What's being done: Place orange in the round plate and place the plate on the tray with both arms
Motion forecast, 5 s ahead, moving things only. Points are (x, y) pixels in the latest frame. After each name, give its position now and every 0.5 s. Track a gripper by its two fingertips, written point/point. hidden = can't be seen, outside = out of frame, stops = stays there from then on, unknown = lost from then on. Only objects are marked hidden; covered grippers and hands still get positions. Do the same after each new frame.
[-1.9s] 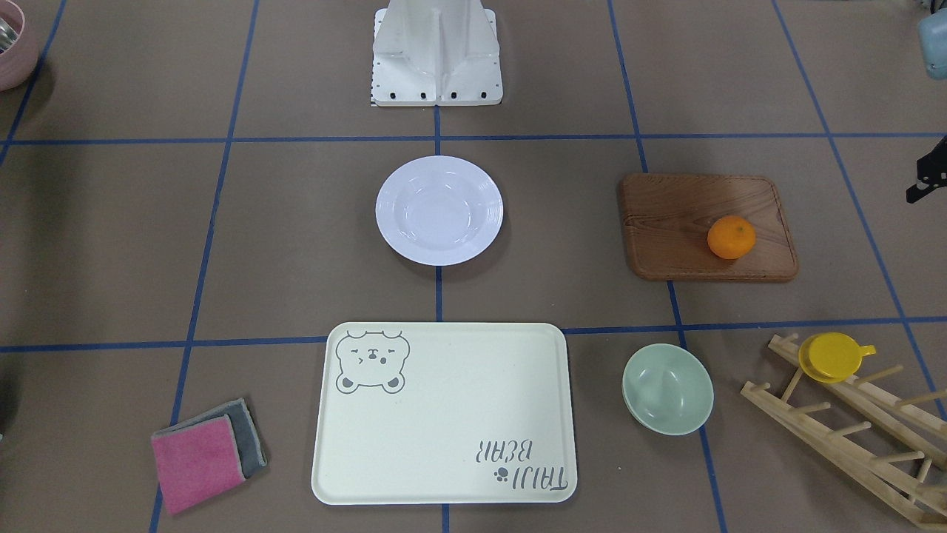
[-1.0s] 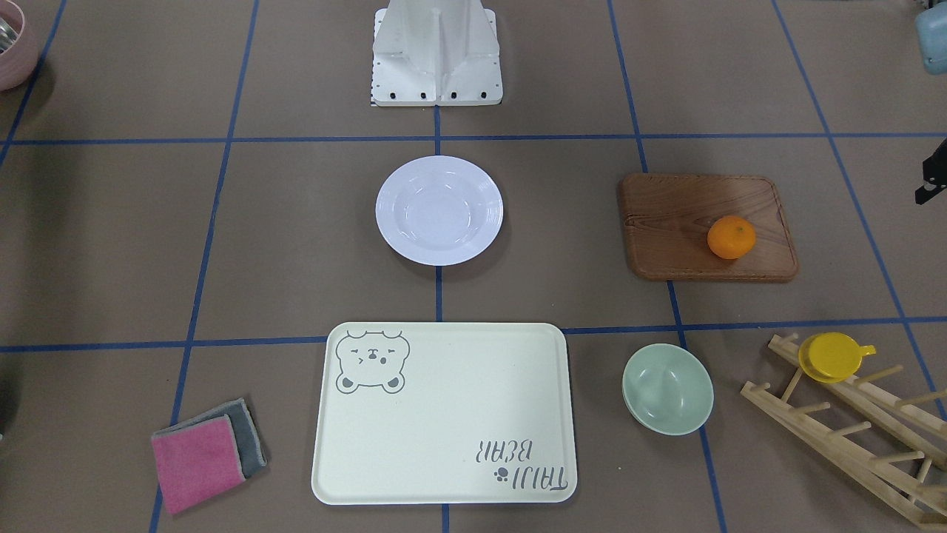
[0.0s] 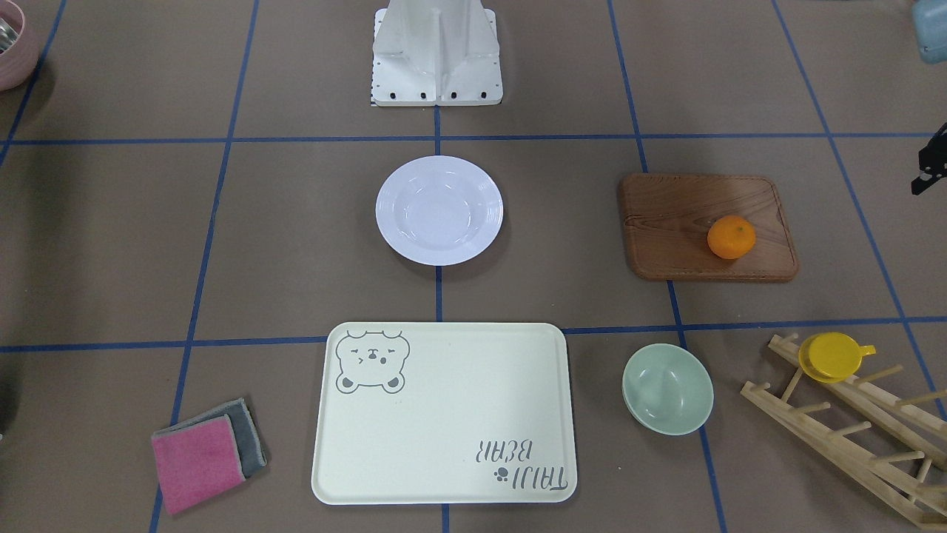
robot's left gripper: outside/(915, 190) outside/(909, 188) outside/(909, 193) outside/(900, 192) (827, 229)/(773, 208) (776, 236)/(726, 216) (770, 241)/(721, 221) (767, 246)/(719, 225) (758, 246)/(710, 224) stops

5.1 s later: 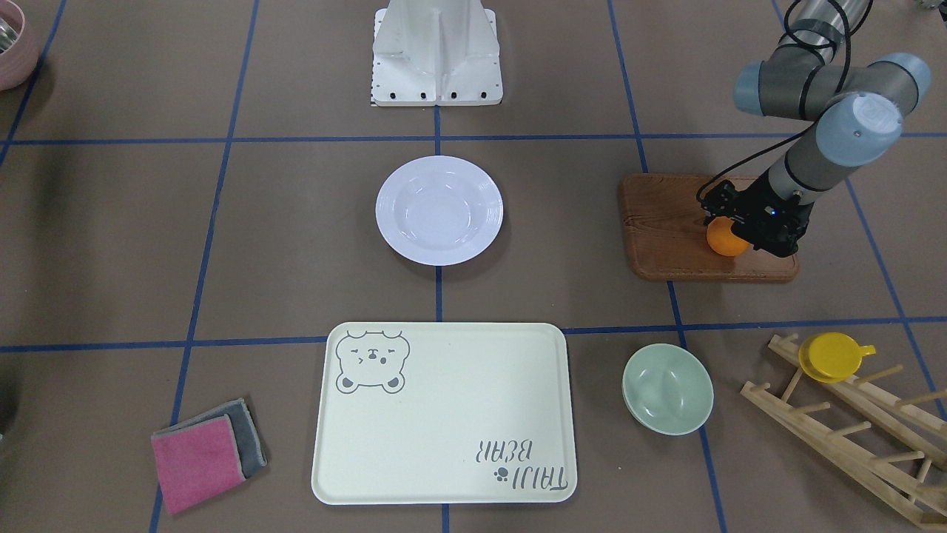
orange: (729, 235) (729, 235) (663, 227) (590, 218) (519, 209) (473, 208) (439, 207) stops
robot's left gripper: (753, 245)/(707, 223) (753, 246)/(709, 224) (725, 240)/(689, 225) (616, 224)/(579, 214) (503, 200)/(464, 195) (466, 205)/(427, 199) (459, 213)/(421, 208) (461, 213)/(423, 208) (468, 214)/(418, 207) (477, 209)/(426, 201) (570, 218)/(517, 205)
robot's right gripper: outside outside outside outside outside outside outside outside outside outside (98, 228)/(44, 255)

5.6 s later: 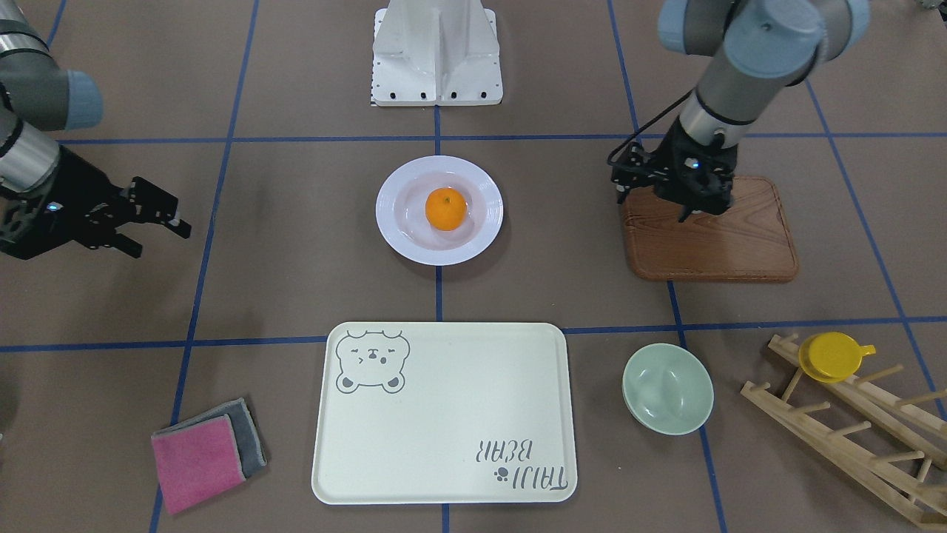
orange: (445, 209) (445, 209) (445, 209) (445, 209) (450, 214) (461, 225) (472, 237) (471, 297) (471, 359) (472, 409) (468, 424)
white round plate: (440, 210) (440, 210) (440, 210) (440, 210) (442, 212) (448, 217) (454, 222) (458, 279) (462, 337) (465, 386) (462, 402)
robot's left gripper: (720, 218)/(664, 200) (777, 228)/(719, 209) (787, 233)/(729, 214) (788, 234)/(730, 215) (788, 234)/(730, 215) (787, 234)/(729, 216) (785, 235)/(728, 216) (784, 236)/(726, 217) (783, 236)/(725, 217) (778, 235)/(720, 217) (776, 236)/(717, 218)
robot's right gripper: (248, 236)/(206, 250) (347, 201)/(318, 217) (368, 185)/(345, 203) (397, 187)/(374, 202) (406, 199)/(390, 208) (402, 205)/(401, 206) (407, 209)/(406, 209) (410, 222)/(410, 223) (413, 295)/(413, 295) (422, 351)/(422, 351) (420, 366)/(420, 366)

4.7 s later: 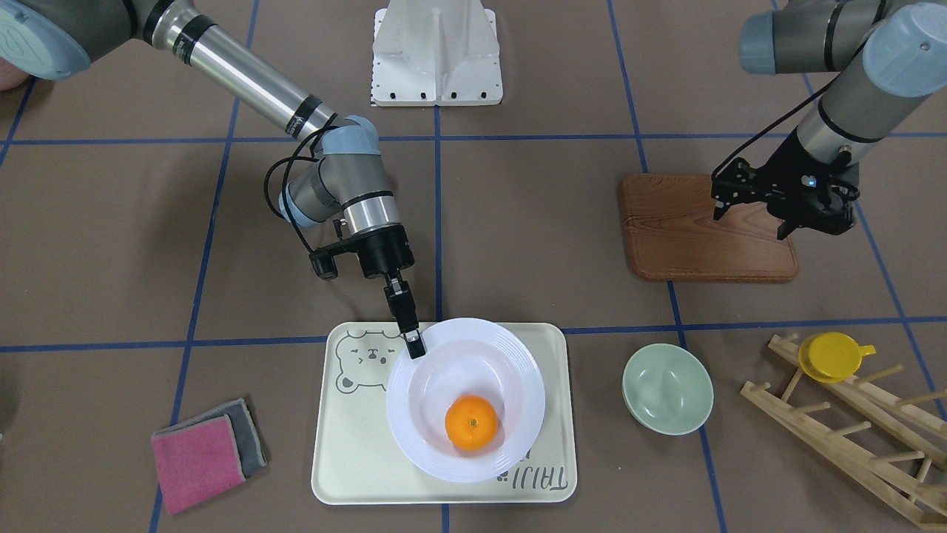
robot's left gripper: (776, 235)/(718, 217) (776, 236)/(718, 218) (776, 237)/(718, 219) (777, 237)/(719, 219) (786, 232)/(728, 213) (794, 227)/(736, 204) (839, 223)/(780, 197) (919, 215)/(857, 188) outside/(935, 181) outside outside
robot's right gripper: (421, 358)/(421, 358) (417, 367)/(417, 366) (410, 346)/(408, 344) (406, 262)/(399, 271) (410, 214)/(381, 237) (257, 254)/(219, 284) (92, 260)/(39, 296) outside outside outside outside

